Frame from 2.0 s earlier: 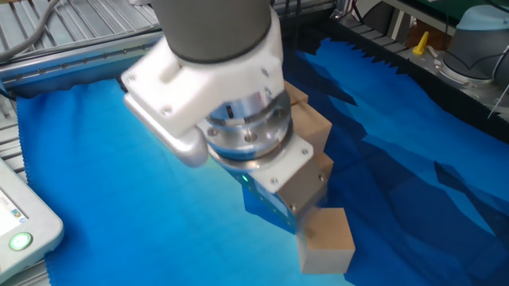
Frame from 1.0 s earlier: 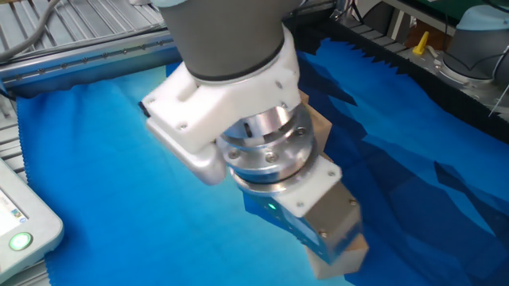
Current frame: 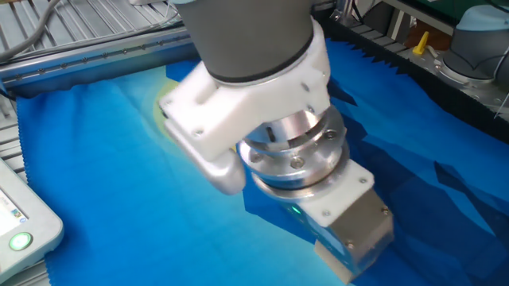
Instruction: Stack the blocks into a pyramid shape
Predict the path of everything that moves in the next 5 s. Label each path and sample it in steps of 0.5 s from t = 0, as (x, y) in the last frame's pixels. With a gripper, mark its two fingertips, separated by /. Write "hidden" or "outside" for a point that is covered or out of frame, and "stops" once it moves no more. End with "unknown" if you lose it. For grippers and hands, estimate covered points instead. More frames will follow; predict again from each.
gripper: (342, 238)/(338, 234) (292, 197)/(288, 194) (305, 156)/(300, 152) (376, 149)/(370, 145) (296, 188)/(292, 183) (240, 222)/(235, 216) (229, 227)/(225, 221) (315, 228)/(311, 222) (359, 226)/(354, 221) (362, 227)/(357, 222) (360, 232)/(355, 227)

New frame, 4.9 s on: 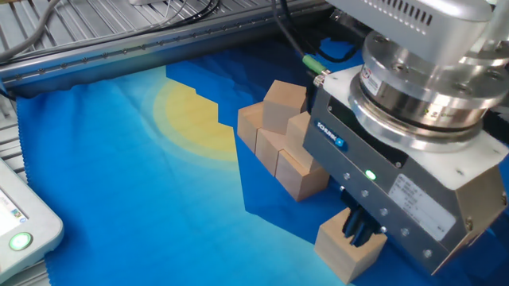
gripper: (358, 232)/(353, 226) (395, 209)/(390, 205) (431, 197)/(426, 193) (432, 175)/(427, 171) (413, 153)/(408, 150) (366, 182)/(360, 177) (349, 197)/(344, 192) (344, 211)/(339, 207) (354, 217)/(349, 212) (383, 176)/(378, 172) (393, 159)/(389, 155)

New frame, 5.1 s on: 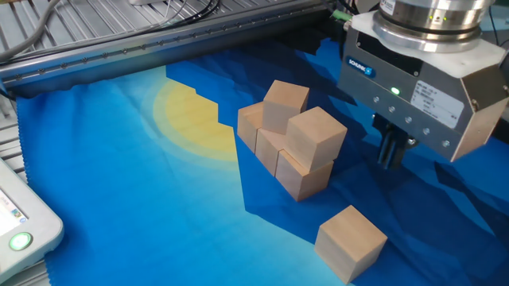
gripper: (393, 159)/(389, 155) (379, 161)/(375, 157) (400, 156)/(396, 152) (409, 156)/(405, 153) (391, 174)/(363, 153) (399, 196)/(328, 139) (384, 187)/(335, 147) (404, 184)/(362, 149) (387, 167)/(374, 155) (393, 158)/(389, 154) (387, 169)/(383, 165)

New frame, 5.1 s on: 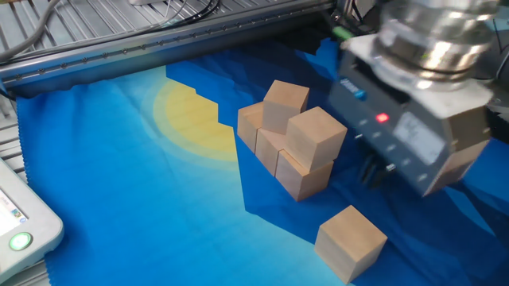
gripper: (377, 175)/(373, 171) (340, 206)/(335, 201) (357, 229)/(315, 191) (380, 262)/(307, 198) (375, 262)/(318, 211) (391, 259)/(334, 211) (383, 251)/(339, 215) (375, 250)/(333, 214) (353, 236)/(340, 223) (351, 235)/(348, 231) (346, 232)/(342, 228)

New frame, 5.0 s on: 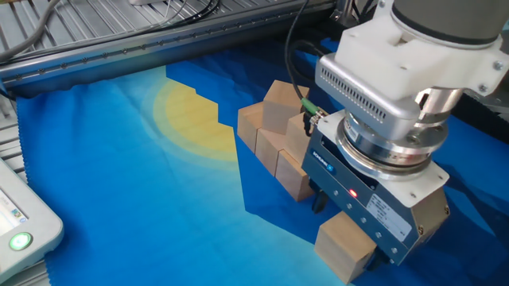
wooden cube: (351, 243) (350, 243) (348, 242) (348, 241) (370, 232) (404, 208) (417, 198) (425, 191) (436, 183) (446, 175) (448, 170)
gripper: (349, 236)/(340, 225) (352, 241)/(339, 228) (351, 238)/(339, 224) (348, 234)/(344, 230) (363, 224)/(359, 220) (407, 199)/(402, 195) (427, 184)/(423, 180) (425, 182)/(420, 179) (427, 187)/(422, 183) (446, 169)/(441, 165) (452, 150)/(448, 148)

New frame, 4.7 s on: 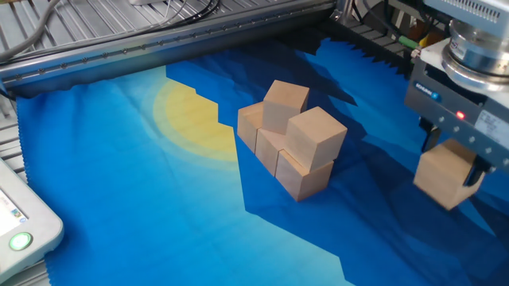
wooden cube: (449, 173) (447, 168) (445, 162) (440, 161) (428, 163) (418, 164) (416, 165) (405, 175) stops
gripper: (450, 164)/(445, 161) (452, 150)/(448, 147) (446, 149)/(442, 146) (447, 151)/(443, 148) (442, 153)/(438, 150) (420, 154)/(416, 151) (421, 158)/(409, 149) (432, 168)/(395, 143) (429, 173)/(391, 148) (404, 147)/(400, 143) (351, 106)/(347, 102)

